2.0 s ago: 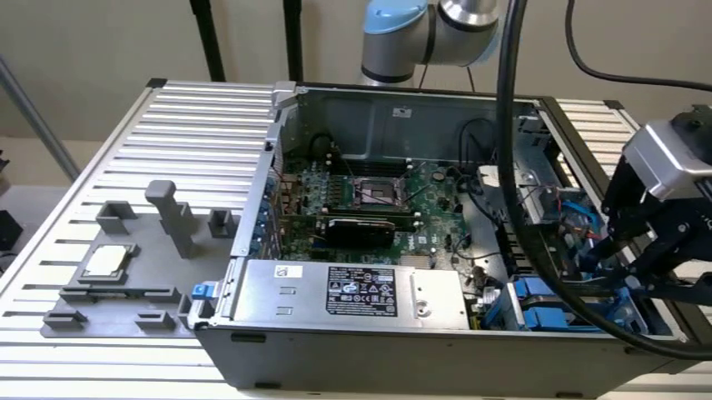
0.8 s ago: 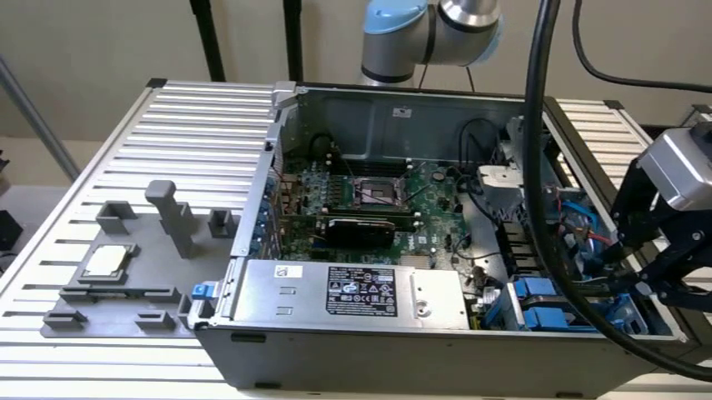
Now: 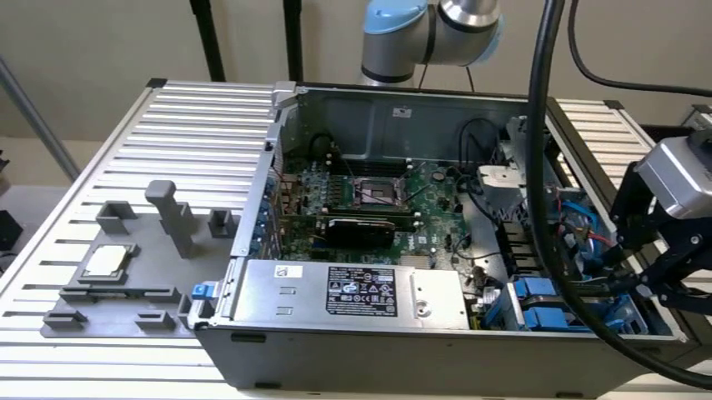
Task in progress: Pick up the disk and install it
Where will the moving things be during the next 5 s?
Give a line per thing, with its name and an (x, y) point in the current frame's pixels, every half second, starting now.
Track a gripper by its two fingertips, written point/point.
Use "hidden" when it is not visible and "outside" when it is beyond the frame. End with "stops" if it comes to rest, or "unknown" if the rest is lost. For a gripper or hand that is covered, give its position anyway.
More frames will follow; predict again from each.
gripper: (627, 238)/(677, 320) (626, 239)/(676, 321) (626, 240)/(676, 321) (625, 241)/(675, 322) (625, 241)/(674, 322) (625, 241)/(675, 321) (639, 280)/(642, 285) (640, 282)/(640, 282) (640, 281)/(640, 281) (637, 281)/(637, 281) (628, 280)/(628, 280)

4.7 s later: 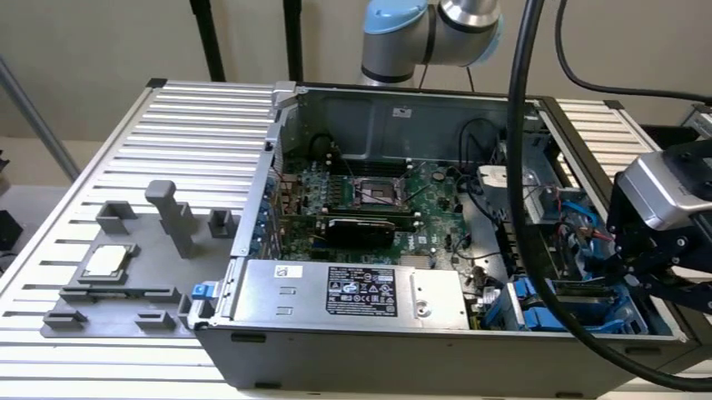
gripper: (634, 280)/(634, 280) (624, 280)/(624, 280) (618, 279)/(618, 279) (615, 280)/(615, 280) (613, 282)/(613, 282) stops

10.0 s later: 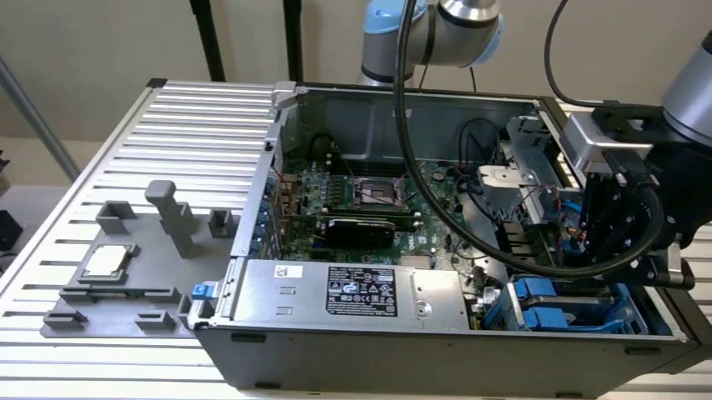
gripper: (610, 283)/(610, 283) (610, 284)/(610, 284) (609, 284)/(609, 284) (609, 284)/(609, 284) (610, 284)/(610, 284) (610, 284)/(610, 284) (608, 286)/(608, 286) (608, 287)/(608, 287) (598, 250)/(632, 316) (603, 242)/(642, 313) (614, 231)/(656, 303)

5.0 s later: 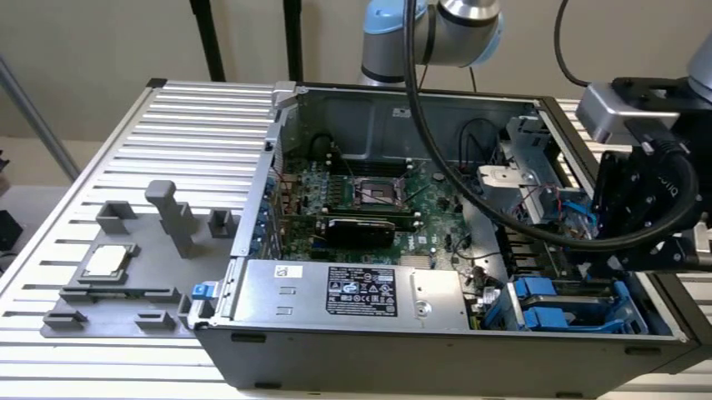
gripper: (614, 231)/(656, 303) (620, 224)/(665, 297) (619, 223)/(664, 296) (615, 221)/(659, 294) (610, 220)/(652, 293) (608, 221)/(650, 294) (608, 222)/(650, 294) (607, 224)/(649, 297) (618, 264)/(621, 269) (618, 268)/(618, 268) (609, 268)/(609, 268)

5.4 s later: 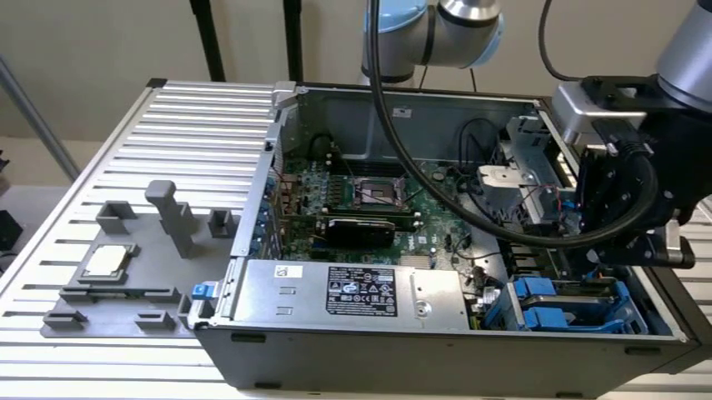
gripper: (608, 269)/(608, 269) (608, 274)/(608, 274) (605, 278)/(605, 278) (604, 280)/(604, 280) (603, 281)/(603, 281) (600, 281)/(600, 281) (599, 282)/(599, 282) (598, 283)/(598, 283) (597, 284)/(597, 284) (584, 243)/(625, 317) (588, 239)/(630, 314)

